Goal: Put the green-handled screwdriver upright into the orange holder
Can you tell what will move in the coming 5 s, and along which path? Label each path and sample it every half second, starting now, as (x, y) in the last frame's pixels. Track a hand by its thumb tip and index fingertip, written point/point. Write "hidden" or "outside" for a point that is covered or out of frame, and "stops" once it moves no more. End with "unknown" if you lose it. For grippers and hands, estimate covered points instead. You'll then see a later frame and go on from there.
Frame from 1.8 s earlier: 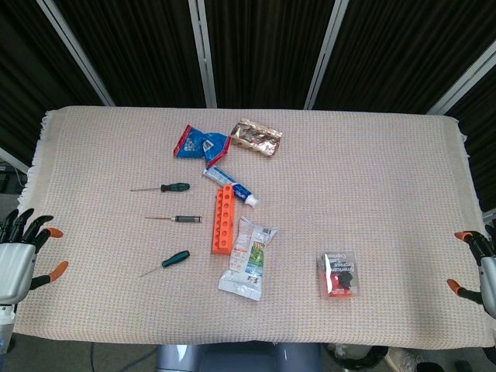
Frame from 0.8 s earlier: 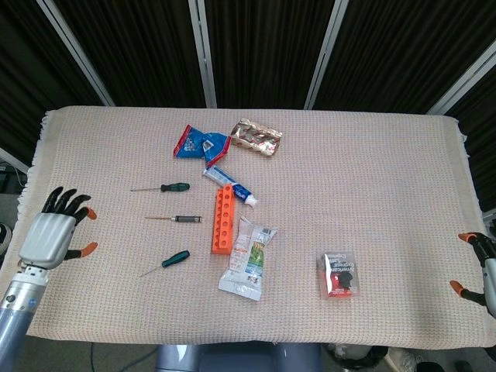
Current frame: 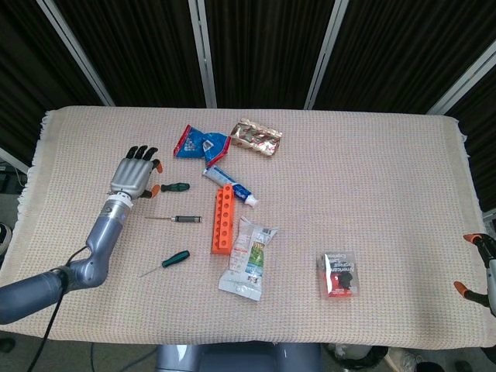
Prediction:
green-handled screwdriver: (166, 188) (166, 188) (166, 188) (166, 188) (166, 188) (174, 185) (195, 175) (208, 173) (217, 175) (225, 177) (226, 174)
left robot hand: (159, 186)/(160, 171) (175, 191)/(174, 177) (179, 189)/(178, 178) (183, 193)/(181, 180) (182, 192)/(180, 180) (189, 188)/(187, 178) (204, 175)/(202, 165) (212, 168)/(209, 156) (219, 170)/(217, 157) (227, 173)/(225, 160) (229, 170)/(226, 157)
right robot hand: (455, 283)/(464, 236) (465, 286)/(476, 239) (469, 287)/(482, 240) (472, 287)/(486, 241) (474, 288)/(488, 241) (474, 288)/(489, 241) (472, 287)/(486, 241) (471, 287)/(485, 241) (475, 288)/(490, 242) (479, 290)/(494, 244) (478, 288)/(494, 243)

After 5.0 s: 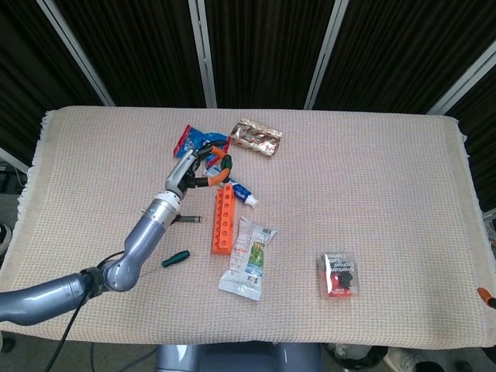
green-handled screwdriver: (226, 174) (228, 175) (230, 183) (229, 194) (227, 199) (229, 204) (229, 208) stops
orange holder with holes: (223, 220) (223, 220) (225, 224) (227, 232) (224, 235) stops
left robot hand: (229, 170)/(226, 157) (230, 171)/(228, 158) (231, 178)/(229, 166) (228, 187)/(226, 175) (226, 191)/(225, 179) (228, 196)/(231, 186) (219, 197)/(224, 182) (209, 185)/(208, 148) (220, 169)/(231, 152) (243, 170)/(253, 161) (245, 176)/(260, 176)

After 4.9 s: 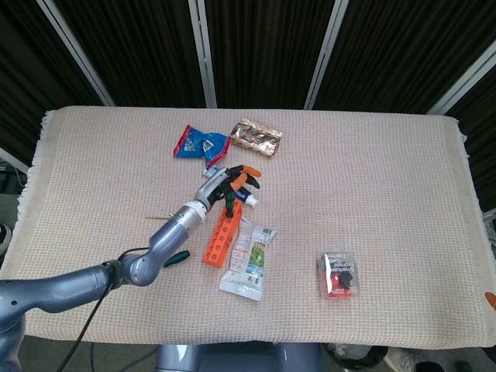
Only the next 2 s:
green-handled screwdriver: (229, 208) (233, 212) (227, 219) stops
left robot hand: (246, 174)/(260, 174) (240, 181)/(257, 184) (239, 190)/(257, 194) (226, 174)/(247, 174) (172, 173)/(185, 152)
right robot hand: (486, 293)/(494, 247) (483, 291)/(494, 246) (484, 292)/(494, 246) (483, 292)/(494, 246) (478, 283)/(494, 239)

